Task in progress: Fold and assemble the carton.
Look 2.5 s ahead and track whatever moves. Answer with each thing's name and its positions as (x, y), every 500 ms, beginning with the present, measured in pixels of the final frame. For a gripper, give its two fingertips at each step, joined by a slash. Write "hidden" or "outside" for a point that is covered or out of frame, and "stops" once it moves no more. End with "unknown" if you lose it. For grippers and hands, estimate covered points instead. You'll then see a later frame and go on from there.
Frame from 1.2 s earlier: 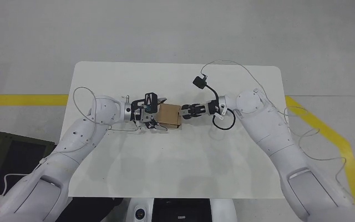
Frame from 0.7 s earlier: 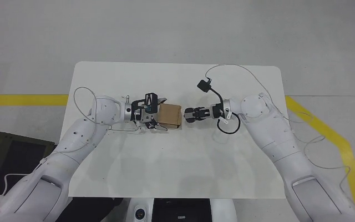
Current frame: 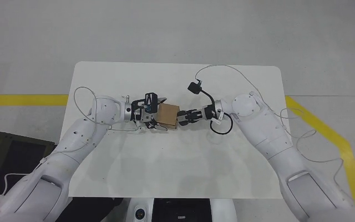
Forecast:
robot's left gripper: (165, 98)/(166, 131) (163, 97)/(164, 129) (152, 81)/(157, 114) (134, 60)/(146, 91) (121, 42)/(137, 72) (113, 34)/(132, 64)
robot's right gripper: (177, 120)/(177, 120) (180, 115)/(180, 115) (190, 109)/(195, 101) (205, 98)/(219, 75) (225, 85)/(250, 59) (231, 82)/(257, 56)

